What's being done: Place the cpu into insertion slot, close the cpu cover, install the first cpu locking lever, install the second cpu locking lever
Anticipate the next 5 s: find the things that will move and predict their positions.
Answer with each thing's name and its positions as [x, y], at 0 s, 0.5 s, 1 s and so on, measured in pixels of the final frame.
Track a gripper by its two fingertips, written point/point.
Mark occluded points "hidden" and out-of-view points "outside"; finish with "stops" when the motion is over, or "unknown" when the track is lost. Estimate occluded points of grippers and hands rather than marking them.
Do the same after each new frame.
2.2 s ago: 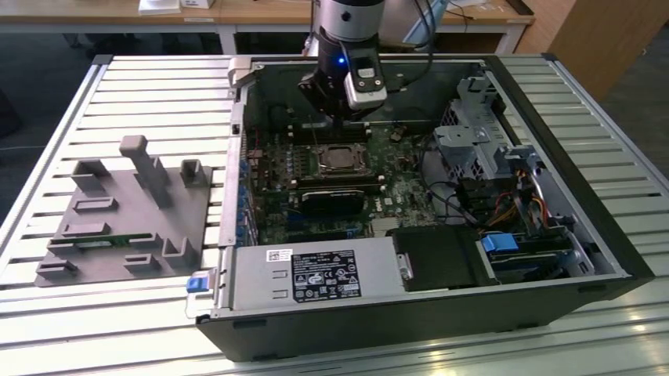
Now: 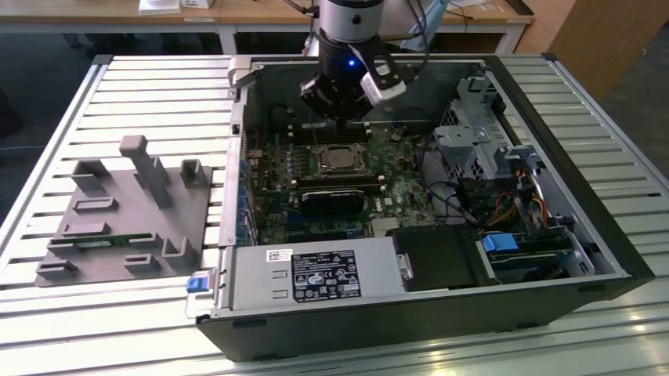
gripper: [339, 140]/[339, 140] [336, 140]/[335, 140] [328, 141]/[327, 141] [325, 141]/[324, 141] [322, 141]/[321, 141] [316, 142]/[316, 142] [313, 142]/[313, 142] [311, 142]/[311, 142] [309, 142]/[309, 142] stops

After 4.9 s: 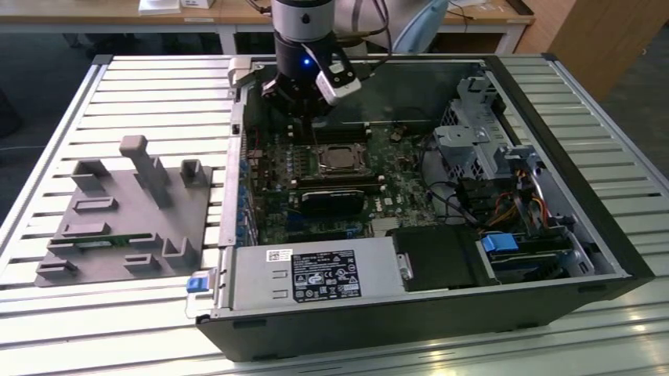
metal cpu locking lever: [314, 131] [314, 131] [314, 131] [314, 130] [317, 130] [319, 130] [322, 130] [325, 131] [328, 133] stops
gripper: [307, 138]/[307, 138] [306, 135]/[305, 135] [305, 133]/[304, 133] [304, 131]/[304, 131] [307, 130]/[307, 131] [312, 130]/[312, 130] [318, 131]/[318, 131] stops

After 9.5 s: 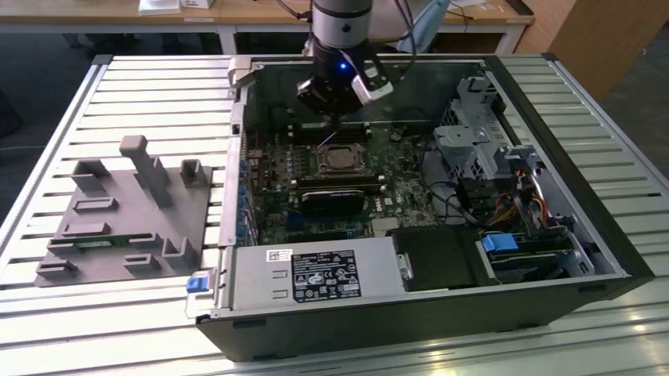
gripper: [334, 133]/[333, 133] [336, 134]/[336, 134] [339, 135]/[339, 135] [341, 136]/[341, 136] [343, 138]/[343, 138] [345, 139]/[344, 139] [346, 141]/[345, 141] [346, 142]/[346, 142] stops

